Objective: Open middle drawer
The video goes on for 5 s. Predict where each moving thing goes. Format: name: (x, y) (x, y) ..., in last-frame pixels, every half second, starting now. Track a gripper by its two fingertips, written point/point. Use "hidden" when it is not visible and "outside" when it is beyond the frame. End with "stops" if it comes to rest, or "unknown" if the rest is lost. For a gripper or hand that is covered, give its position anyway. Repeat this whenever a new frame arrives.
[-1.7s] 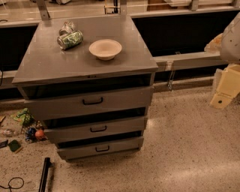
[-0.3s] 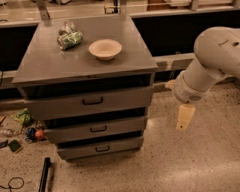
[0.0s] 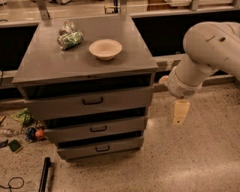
robot gripper: (159, 81)/(177, 124) (151, 91)/(165, 132) (143, 98)/(156, 138) (136, 105)/(147, 142) (129, 111)/(138, 146) (128, 116)/(135, 151) (128, 116)/(133, 149) (129, 114)/(133, 146) (129, 112)/(133, 143) (129, 114)/(131, 139) (130, 119)/(131, 134)

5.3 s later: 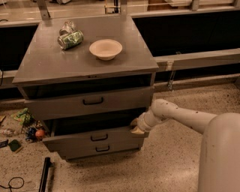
gray drawer with black handle: (97, 132) (98, 138) (98, 141) (98, 141) (98, 142) (98, 142) (98, 143) (99, 144) stops
robot gripper: (131, 123)/(131, 131) (133, 136)/(133, 142) (132, 141)/(133, 147) (126, 142)/(129, 157) (123, 142)/(127, 161) (121, 143)/(125, 160) (120, 147)/(121, 153) (124, 150)/(126, 154) (127, 145)/(129, 148) (129, 136)/(130, 139) (126, 132)/(127, 135)

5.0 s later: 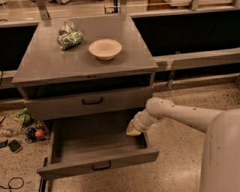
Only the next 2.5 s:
gray drawer with black handle: (99, 145) (99, 145) (99, 145) (99, 147) (99, 151) (99, 151)
robot gripper: (126, 132)/(127, 135) (123, 139)/(124, 141) (120, 146)/(121, 148) (119, 152)/(120, 154) (118, 160)/(120, 162) (122, 152)/(123, 154)

